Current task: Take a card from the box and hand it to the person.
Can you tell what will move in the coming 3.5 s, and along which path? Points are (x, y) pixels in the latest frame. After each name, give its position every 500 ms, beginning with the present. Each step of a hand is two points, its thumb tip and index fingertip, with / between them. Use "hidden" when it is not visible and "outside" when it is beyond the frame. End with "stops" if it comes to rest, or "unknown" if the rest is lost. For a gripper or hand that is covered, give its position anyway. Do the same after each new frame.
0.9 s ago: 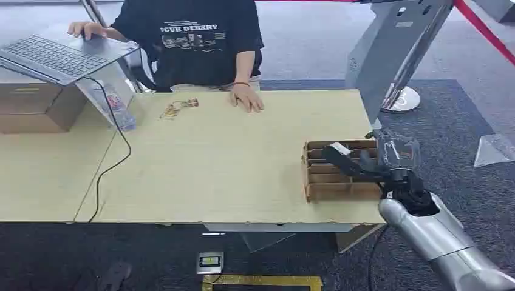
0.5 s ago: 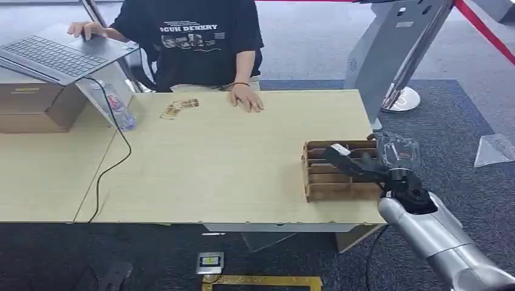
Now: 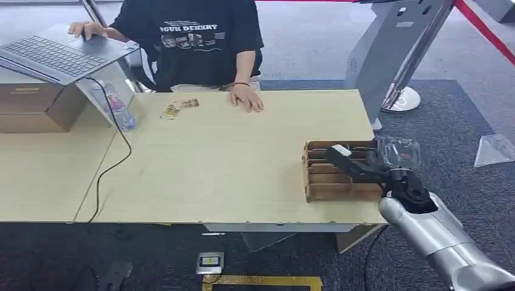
small tan printed card: hidden hidden hidden hidden (377, 77) (357, 100) (294, 105) (233, 101)
robot hand: (371, 155)/(372, 145) (363, 147)/(361, 139) (369, 121)/(365, 115) (394, 82)/(391, 77) (390, 80)/(391, 72) (364, 103)/(365, 94) (357, 117)/(353, 99) (373, 121)/(376, 100)
human hand on the right: (234, 105)/(249, 111) (234, 105)/(248, 111) (233, 105)/(248, 111) (271, 91)/(275, 100) (356, 68)/(357, 84) (360, 94)/(358, 104) (305, 104)/(299, 107) (244, 98)/(241, 102)

